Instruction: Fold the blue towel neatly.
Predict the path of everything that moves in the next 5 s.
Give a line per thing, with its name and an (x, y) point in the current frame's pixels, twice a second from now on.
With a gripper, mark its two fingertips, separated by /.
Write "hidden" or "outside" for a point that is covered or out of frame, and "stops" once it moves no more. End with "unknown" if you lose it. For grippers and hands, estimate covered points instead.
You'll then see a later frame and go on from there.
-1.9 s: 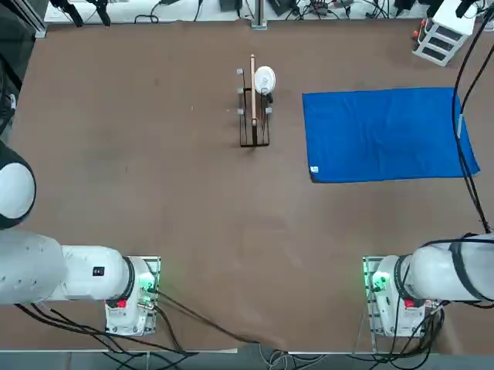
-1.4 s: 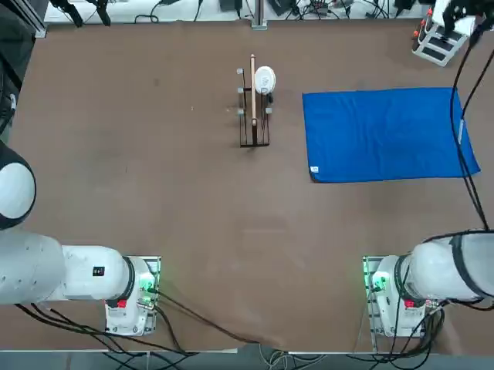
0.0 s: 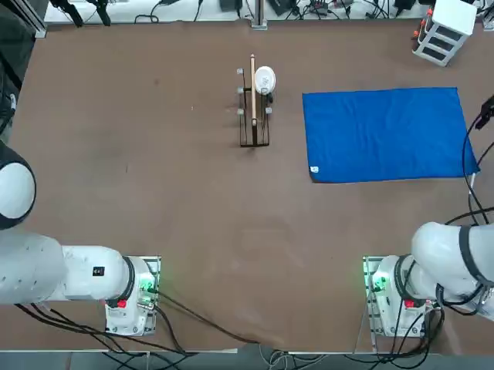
blue towel: (387, 135) (387, 135) (387, 135) (387, 135) (387, 135) (387, 135) (387, 135) (386, 134) (376, 134) (367, 134) (361, 133)
right gripper: (477, 129)/(492, 141) (474, 143)/(491, 156) (473, 156)/(488, 170) (470, 160)/(486, 174) (468, 162)/(482, 176) (467, 166)/(478, 175) (470, 167)/(472, 170) (470, 145)/(472, 147) (445, 123)/(447, 125) (418, 115)/(421, 116) (393, 112)/(396, 113)

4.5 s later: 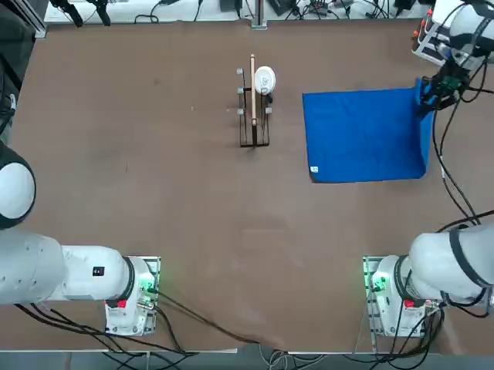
blue towel: (367, 134) (361, 133) (357, 133) (354, 134) (350, 136) (347, 136) stops
right gripper: (418, 115)/(421, 116) (393, 112)/(396, 113) (374, 114)/(377, 116) (354, 119)/(357, 120) (340, 128)/(343, 129) (330, 138)/(333, 139) (322, 147)/(325, 149) (315, 156)/(318, 158) (310, 166)/(313, 167) (306, 171)/(310, 172) (300, 163)/(315, 163)

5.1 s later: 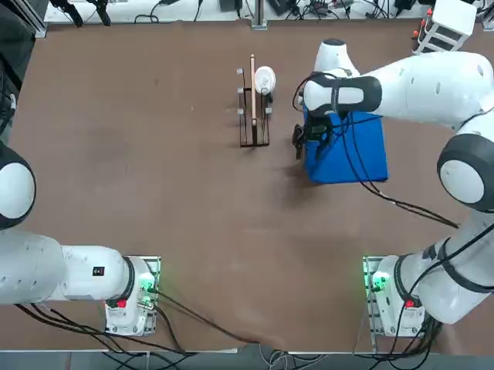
right gripper: (298, 160)/(317, 160) (300, 127)/(320, 128) (303, 103)/(322, 106) (304, 100)/(320, 105) (308, 98)/(322, 104) (308, 100)/(321, 106) (309, 102)/(320, 107) (309, 103)/(319, 108) (309, 103)/(318, 107) (312, 103)/(316, 106) (312, 103)/(315, 104)

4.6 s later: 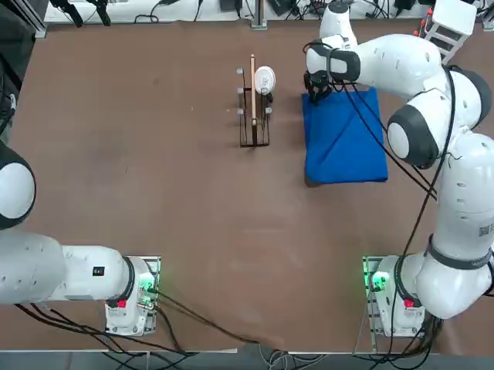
right gripper: (313, 103)/(316, 106) (312, 103)/(315, 104) (308, 97)/(311, 98) (305, 94)/(308, 96) (302, 94)/(305, 96) (300, 92)/(303, 94) (298, 90)/(301, 92) (295, 89)/(298, 90) (293, 87)/(299, 90) (289, 82)/(306, 89) (321, 55)/(341, 57)

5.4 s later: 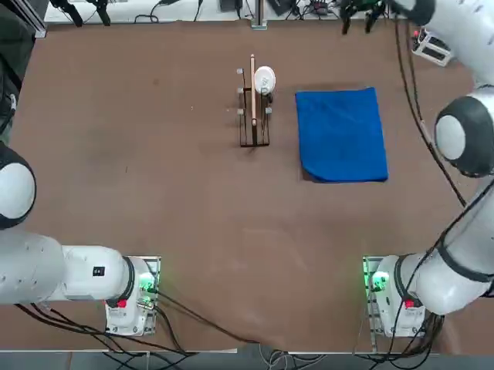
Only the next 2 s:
right gripper: (344, 34)/(367, 32) (384, 17)/(411, 12) (416, 3)/(443, 3) (425, 13)/(455, 13) (428, 22)/(460, 22)

